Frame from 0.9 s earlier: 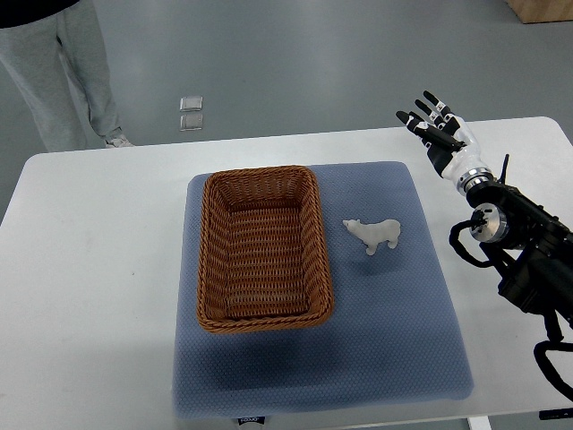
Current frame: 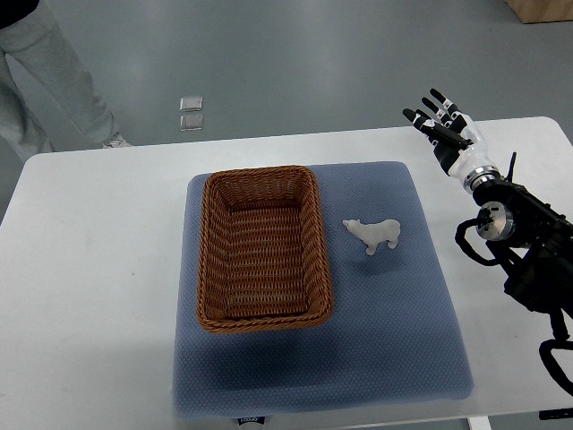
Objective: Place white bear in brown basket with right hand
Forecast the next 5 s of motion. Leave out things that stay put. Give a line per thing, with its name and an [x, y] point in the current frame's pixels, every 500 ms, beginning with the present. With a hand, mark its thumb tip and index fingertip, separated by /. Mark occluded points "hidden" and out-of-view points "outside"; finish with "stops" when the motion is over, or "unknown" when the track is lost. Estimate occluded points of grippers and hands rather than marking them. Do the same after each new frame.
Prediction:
white toy bear: [374, 235] [374, 235] [374, 235] [374, 235] [374, 235] [374, 235] [374, 235] [374, 235] [374, 234] [367, 227] [318, 194]
white and black robot hand: [406, 112]/[432, 91] [410, 99]/[437, 75] [414, 102]/[436, 64] [421, 140]/[422, 81] [433, 191]/[401, 129] [408, 222]/[359, 172] [390, 252]/[342, 205] [381, 254]/[342, 215] [378, 250]/[354, 220] [369, 240]/[350, 213] [321, 207]/[301, 176]

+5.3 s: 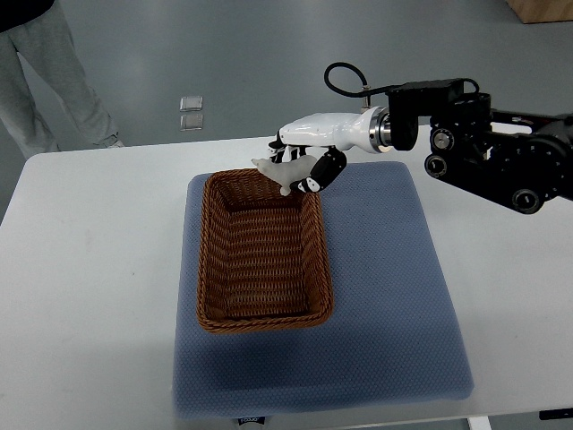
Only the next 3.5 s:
white toy bear: [288, 173] [273, 218] [265, 231] [260, 242] [260, 246] stops
white and black robot hand: [293, 186]/[271, 153] [278, 231]/[255, 204] [271, 243]/[248, 217] [265, 255]/[243, 229] [272, 259]/[240, 235] [290, 220]/[249, 180] [318, 136]/[300, 74] [392, 98]/[406, 68]

